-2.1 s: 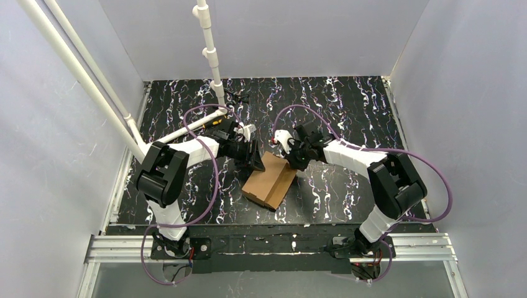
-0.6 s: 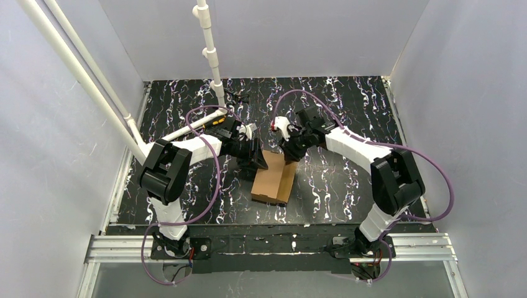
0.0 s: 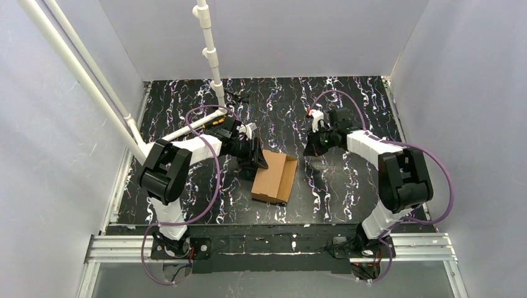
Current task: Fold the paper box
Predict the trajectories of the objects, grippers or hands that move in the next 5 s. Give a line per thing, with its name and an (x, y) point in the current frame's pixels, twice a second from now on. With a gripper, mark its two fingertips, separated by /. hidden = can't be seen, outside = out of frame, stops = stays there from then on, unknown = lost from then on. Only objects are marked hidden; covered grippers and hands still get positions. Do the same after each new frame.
robot's left gripper: (259, 169)/(267, 167) (259, 169)/(267, 166) (259, 168)/(267, 166) (260, 168)/(268, 166) (261, 168)/(269, 165) (256, 164)/(268, 159) (244, 164)/(257, 159) (248, 186)/(249, 186) (261, 195)/(263, 195) (265, 193)/(266, 193) (268, 189)/(269, 189)
robot's right gripper: (304, 154)/(304, 154) (300, 164)/(300, 164) (296, 167)/(296, 167) (288, 168)/(288, 168) (286, 164)/(286, 164) (292, 159)/(292, 159) (302, 157)/(302, 157) (308, 184)/(308, 184) (291, 195)/(291, 195) (305, 187)/(305, 187) (294, 185)/(294, 185)

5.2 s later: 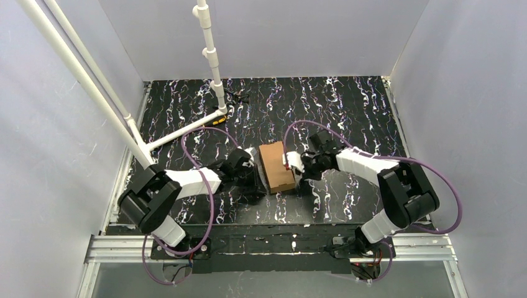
robot's left gripper: (264, 190)/(266, 190) (252, 158)/(253, 158) (258, 158)/(259, 158) (249, 170)/(250, 170) (263, 181)/(265, 180) (259, 179)/(260, 179) (251, 184)/(257, 182) (237, 186)/(254, 181) (248, 182)/(250, 181) (262, 175)/(263, 174) (256, 178)/(257, 177)
robot's right gripper: (302, 178)/(302, 178) (295, 140)/(295, 140) (282, 147)/(282, 147) (304, 155)/(304, 155) (291, 163)/(291, 163) (288, 163)/(288, 163) (313, 147)/(315, 146) (301, 148)/(309, 138) (301, 149)/(303, 147) (295, 154)/(297, 153) (291, 159)/(292, 157)

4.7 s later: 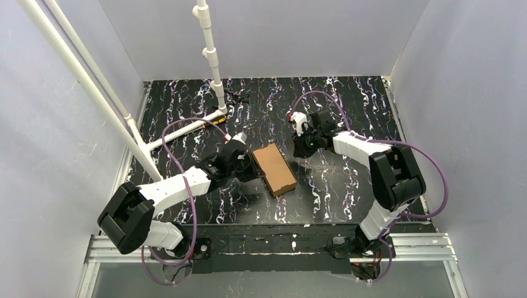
brown cardboard box: (275, 170) (275, 170) (277, 170) (280, 166) (294, 159) (299, 157) (300, 156) (300, 156) (289, 158) (280, 163) (280, 163)
robot's left gripper: (263, 173)/(264, 173) (256, 178)/(257, 178) (262, 178)/(263, 178) (267, 172)/(267, 171) (262, 166)/(263, 166) (260, 169)/(264, 168) (279, 160)/(285, 158) (286, 159)/(290, 157) (288, 158)/(289, 157) (275, 167)/(276, 166) (258, 176)/(262, 175)
robot's right gripper: (294, 155)/(296, 154) (291, 159)/(292, 157) (289, 160)/(290, 159) (290, 156)/(291, 156) (269, 147)/(270, 146) (296, 146)/(308, 136) (305, 145)/(318, 143) (304, 148)/(312, 148) (303, 149)/(310, 148) (285, 149)/(290, 145) (282, 156)/(286, 149)

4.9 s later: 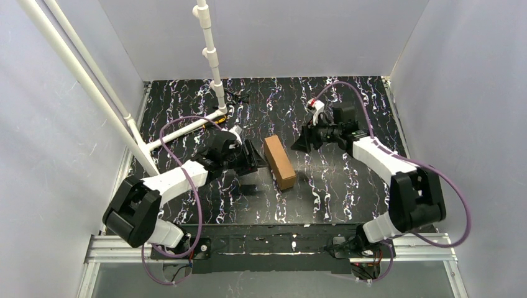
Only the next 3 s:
brown cardboard box: (280, 163) (280, 163) (276, 165) (270, 169) (269, 171) (283, 159) (288, 157)
robot's left gripper: (257, 169)/(267, 164) (267, 162)/(277, 157) (268, 163)/(269, 162) (250, 182)/(253, 180) (254, 177)/(254, 176) (270, 159)/(271, 158) (243, 151)/(260, 148)
robot's right gripper: (290, 147)/(298, 141) (285, 155)/(292, 151) (279, 162)/(284, 158) (281, 164)/(286, 157) (292, 159)/(294, 157) (296, 163)/(298, 161) (330, 136)/(346, 127)

